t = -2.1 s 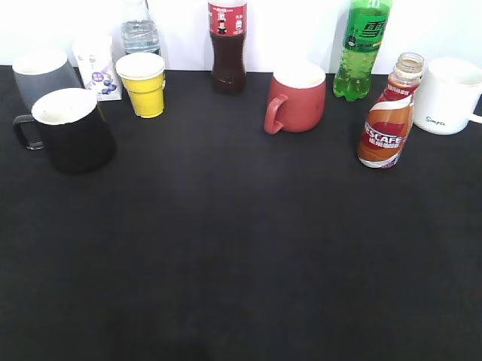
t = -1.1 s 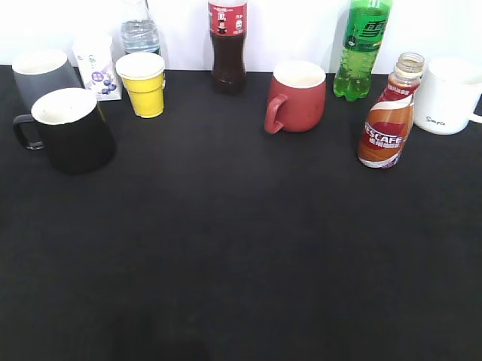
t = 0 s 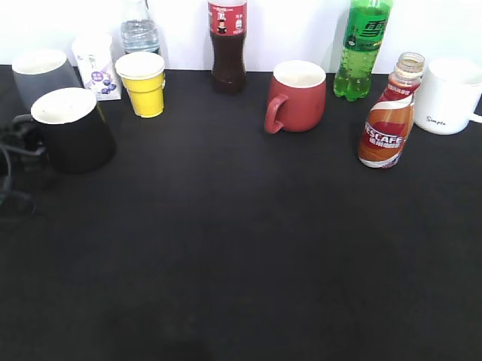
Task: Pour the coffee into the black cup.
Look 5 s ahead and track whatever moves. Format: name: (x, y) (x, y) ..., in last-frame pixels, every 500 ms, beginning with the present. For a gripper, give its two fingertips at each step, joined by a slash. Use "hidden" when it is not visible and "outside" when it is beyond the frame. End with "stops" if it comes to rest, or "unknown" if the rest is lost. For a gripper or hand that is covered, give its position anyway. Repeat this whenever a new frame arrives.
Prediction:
black mug: (72, 130) (81, 126) (85, 114) (186, 120) (205, 137) (209, 141) (214, 147) (221, 154) (253, 160) (341, 162) (341, 152)
Nescafe coffee bottle: (389, 115) (389, 115) (389, 115) (389, 115) (389, 115) (389, 115) (387, 107) (384, 98) (391, 74) (422, 23) (417, 42)
robot's left gripper: (12, 133)/(37, 132) (33, 119)/(56, 119) (52, 100)/(55, 100) (168, 85)/(170, 86) (192, 101)/(194, 102) (191, 100)/(193, 102) (191, 101)/(193, 102) (191, 101)/(193, 102) (241, 123)/(243, 125) (324, 108)/(326, 110) (318, 99)/(321, 101)
robot's right gripper: outside outside outside outside outside (442, 148)/outside (378, 152)/(421, 142) (350, 131)/(379, 121) (353, 75)/(385, 45) (373, 43)/outside (381, 52)/outside

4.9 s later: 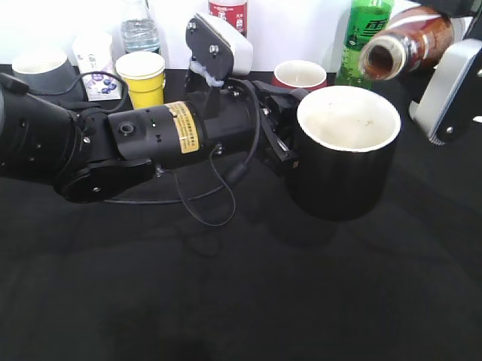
black mug: (341, 152) (340, 153) (340, 154) (340, 155) (339, 156) (339, 156) (338, 157) (330, 154) (268, 140) (205, 137) (147, 133)
Nescafe coffee bottle: (416, 41) (418, 44) (418, 46) (417, 44) (417, 41) (417, 41) (416, 44) (415, 41) (421, 26) (424, 26) (428, 28)
robot's left gripper: (318, 99)/(321, 101) (317, 101)/(319, 103) (316, 101)/(319, 103) (316, 102)/(318, 104) (316, 102)/(318, 104) (315, 103)/(318, 105) (315, 104)/(317, 106) (314, 105)/(316, 107) (169, 76)/(172, 77) (116, 109)/(119, 109) (109, 115)/(126, 117)
robot's right gripper: (379, 49)/outside (384, 49)/outside (386, 48)/outside (387, 47)/outside (389, 37)/outside (396, 32)/outside (398, 30)/outside (374, 57)/(397, 3) (367, 44)/(402, 20) stops

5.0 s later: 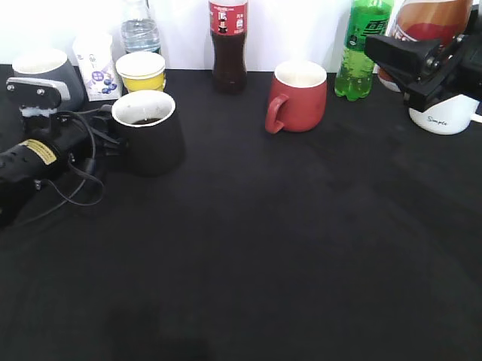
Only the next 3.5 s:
Nescafe coffee bottle: (428, 26) (428, 47) (409, 91) (400, 100) (391, 108) stops
robot's left gripper: (111, 114)/(126, 116) (73, 131)/(93, 134) (80, 110)/(99, 117) (80, 110)/(99, 117) (63, 138)/(84, 142) outside/(24, 126) outside outside
robot's right gripper: (368, 42)/(404, 19) (381, 50)/(418, 37) (364, 121)/(396, 113) (357, 125)/(395, 117) (381, 158)/(423, 150) outside outside outside

